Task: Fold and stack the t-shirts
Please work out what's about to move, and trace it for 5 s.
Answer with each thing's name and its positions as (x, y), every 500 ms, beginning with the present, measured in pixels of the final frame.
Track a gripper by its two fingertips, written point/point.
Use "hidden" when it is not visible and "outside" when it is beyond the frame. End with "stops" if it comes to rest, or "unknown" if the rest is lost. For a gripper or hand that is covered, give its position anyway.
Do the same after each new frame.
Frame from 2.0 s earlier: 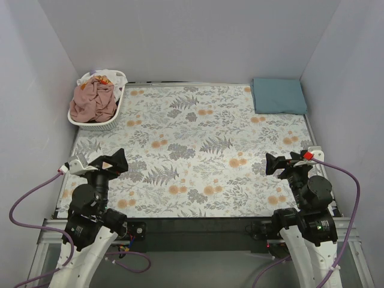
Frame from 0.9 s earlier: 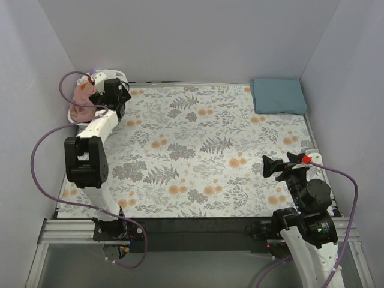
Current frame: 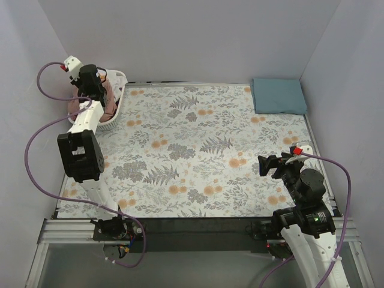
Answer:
pink printed t-shirt: (94, 100) (115, 80) (187, 92) (198, 134) (196, 148) (196, 149) (198, 159) (200, 171) (200, 171) (198, 156) (199, 145)
robot's left gripper: (85, 81)/(85, 80) (140, 37)/(141, 36) (184, 43)/(185, 42) (135, 132)/(143, 124) (135, 148)/(141, 138) (152, 141)/(160, 129) (141, 169)/(143, 166) (146, 149)/(151, 137) (152, 147)/(158, 137) (153, 138)/(153, 138) (126, 83)/(126, 83)
robot's right gripper: (259, 154)/(281, 152) (258, 155)/(280, 152) (259, 151)/(282, 147) (239, 154)/(256, 149) (224, 159)/(237, 156) (218, 158)/(232, 155) (223, 174)/(237, 171) (227, 170)/(241, 167) (235, 168)/(252, 166) (241, 159)/(241, 159) (260, 111)/(260, 111)

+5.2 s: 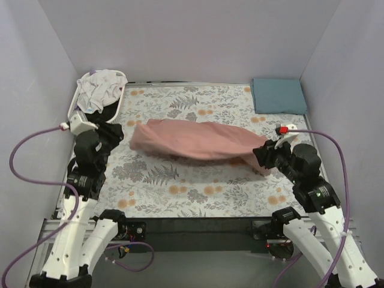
pink printed t-shirt: (199, 142) (197, 152) (197, 148) (198, 143) (199, 140) stops
robot's left gripper: (116, 127)/(117, 120) (132, 142)/(136, 130) (155, 150)/(160, 142) (151, 129)/(155, 120) (139, 128)/(145, 114) (128, 157)/(133, 143) stops
robot's right gripper: (253, 147)/(260, 145) (241, 160)/(250, 157) (238, 158)/(248, 157) (240, 136)/(250, 137) (210, 122)/(219, 120) (175, 142)/(182, 141) (167, 140)/(172, 139) (169, 139)/(174, 137) (169, 134)/(174, 132) (170, 137)/(174, 136) (171, 138)/(171, 138)

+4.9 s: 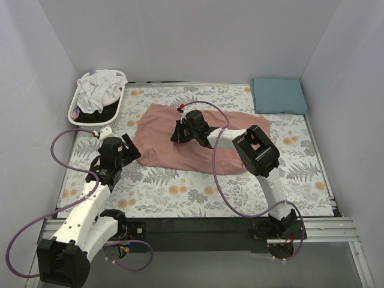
pink printed t-shirt: (199, 139) (199, 141) (195, 150) (193, 158) (189, 145) (186, 134) (187, 134) (187, 134) (187, 134) (187, 135) (186, 138)
robot's left gripper: (128, 157)/(134, 144) (128, 157)/(134, 144) (127, 157)/(133, 144) (139, 164)/(145, 151) (143, 160)/(149, 147) (135, 140)/(139, 128) (141, 150)/(149, 137) (131, 159)/(138, 146) stops
robot's right gripper: (171, 138)/(171, 138) (167, 151)/(167, 151) (166, 212)/(166, 211) (183, 189)/(190, 180) (229, 161)/(240, 161) (227, 132)/(236, 132) (223, 138)/(231, 136) (169, 168)/(175, 163) (165, 178)/(168, 175) (166, 178)/(166, 178) (174, 193)/(174, 193)

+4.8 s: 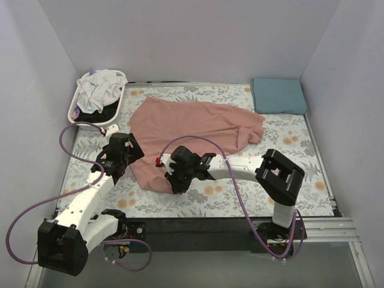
pink printed t-shirt: (187, 137) (186, 138) (186, 138) (186, 138) (186, 140) (185, 142) (185, 142) (185, 142) (191, 145) stops
robot's right gripper: (173, 192)/(173, 192) (172, 201)/(175, 191) (156, 181)/(159, 175) (155, 184)/(155, 184) (152, 207)/(152, 206) (179, 180)/(185, 173) (236, 136)/(247, 135) (247, 141)/(248, 141) (263, 165)/(274, 169) (258, 146)/(268, 148) (260, 148)/(268, 150)

